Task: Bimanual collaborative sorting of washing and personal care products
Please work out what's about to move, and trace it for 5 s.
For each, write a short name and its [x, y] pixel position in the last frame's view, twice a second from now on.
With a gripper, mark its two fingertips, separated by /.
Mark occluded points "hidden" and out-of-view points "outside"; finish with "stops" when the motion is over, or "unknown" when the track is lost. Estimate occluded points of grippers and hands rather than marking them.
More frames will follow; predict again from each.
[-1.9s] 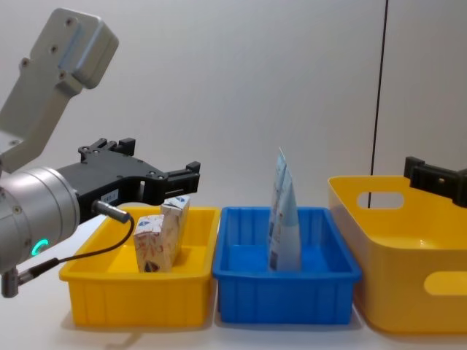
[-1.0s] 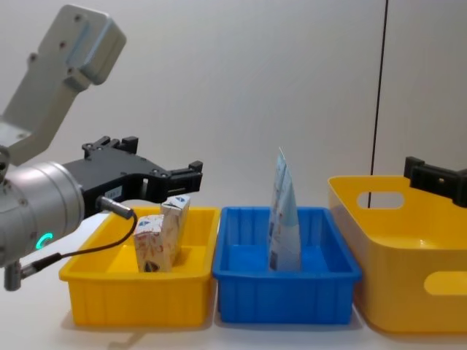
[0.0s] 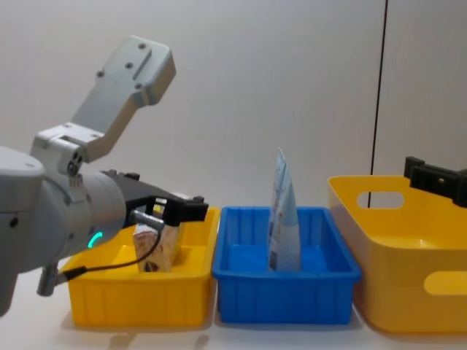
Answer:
left gripper: [134, 179]/[200, 203] [125, 202]/[193, 224] [121, 216]/[189, 234] [123, 217]/[189, 228] [125, 217]/[190, 222] [122, 210]/[185, 215] [125, 214]/[188, 219] [125, 222]/[188, 227] [126, 231]/[186, 236] [127, 236]/[181, 240] [129, 242]/[172, 243]

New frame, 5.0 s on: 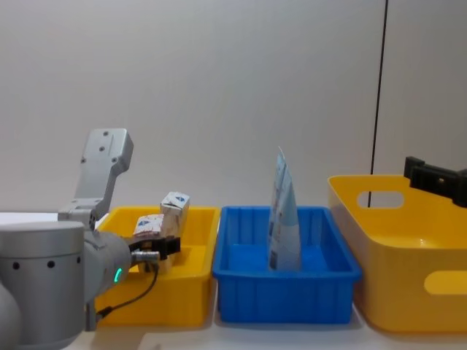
white carton with red leaf pattern: [152, 249] [141, 248] [136, 213] [133, 176] [149, 134] [175, 109] [203, 102] [231, 111] [266, 135] [278, 141] [285, 144]
left gripper: [129, 242]/[172, 243] [127, 244]/[160, 244] [121, 204]/[153, 206] [116, 162]/[147, 167] [133, 117]/[163, 123] [164, 88]/[189, 97] [196, 78]/[217, 89] [230, 83]/[246, 98] [267, 102]/[279, 122] [276, 109]/[290, 129] [282, 112]/[297, 133]

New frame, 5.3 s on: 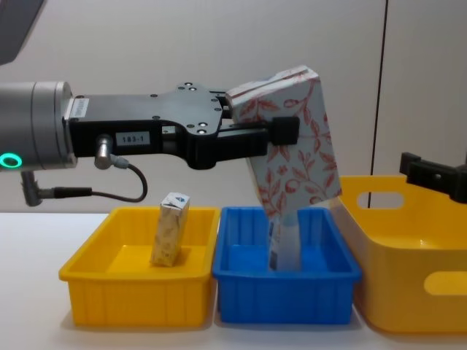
right gripper: [404, 163]/[466, 154] [385, 148]/[443, 138] [369, 139]/[414, 126] [364, 139]/[392, 124] [380, 149]/[382, 131] [395, 160]/[371, 138] [391, 169]/[356, 144] [373, 172]/[340, 144] [358, 152]/[335, 126] [358, 148]/[333, 122] [343, 162]/[318, 133]

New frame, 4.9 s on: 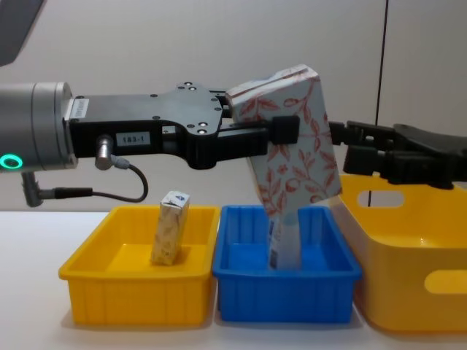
white carton with red leaf pattern: [285, 141] [285, 141] [285, 141] [284, 141] [279, 141] [300, 132] [340, 117] [380, 102] [421, 88] [445, 93] [450, 108]
left gripper: [282, 110]/[297, 130] [282, 110]/[297, 130] [282, 110]/[297, 130] [282, 110]/[297, 130] [281, 108]/[299, 132] [279, 105]/[301, 135] [276, 102]/[302, 139] [274, 98]/[303, 142] stops
right gripper: [347, 160]/[321, 132] [327, 171]/[307, 139] [306, 184]/[291, 151] [283, 183]/[278, 157] [272, 181]/[271, 160] [291, 171]/[289, 152] [327, 156]/[323, 138] [363, 142]/[356, 124] [403, 127]/[392, 111] [427, 128]/[414, 114] [435, 138]/[428, 126]

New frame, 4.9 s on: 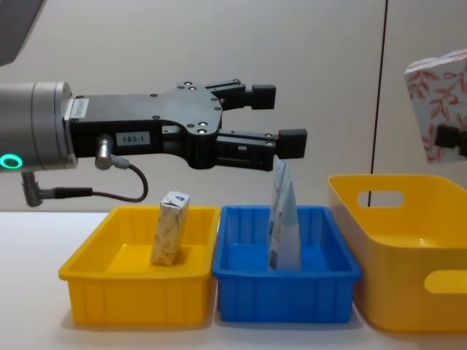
white carton with red leaf pattern: [452, 105] [442, 122] [432, 139] [421, 154] [412, 156] [402, 158] [388, 200] [376, 232] stops
right gripper: [437, 136]/[428, 122] [428, 150]/[430, 140] [419, 164]/[433, 157] [410, 175]/[433, 172] [401, 177]/[423, 174] [391, 179]/[413, 176] [383, 178]/[413, 173] [371, 171]/[419, 163] [376, 147]/[426, 138] [385, 135]/[440, 127] [384, 151]/[443, 142]

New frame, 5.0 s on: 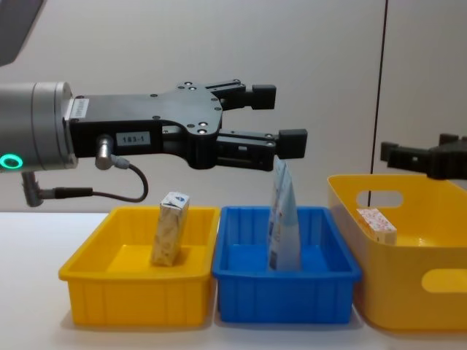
light blue refill pouch: [285, 224] [285, 224] [285, 224] [285, 224] [285, 224] [285, 224] [285, 224] [286, 224] [292, 224] [301, 212] [307, 187]
right gripper: [384, 151]/[443, 142] [356, 187]/[417, 176] [328, 214]/[390, 201] [308, 214]/[367, 199] [289, 213]/[345, 197] [275, 212]/[329, 194] [266, 211]/[317, 193] [270, 205]/[304, 193] [282, 197]/[294, 193] [293, 177]/[301, 174] [301, 141]/[309, 139]

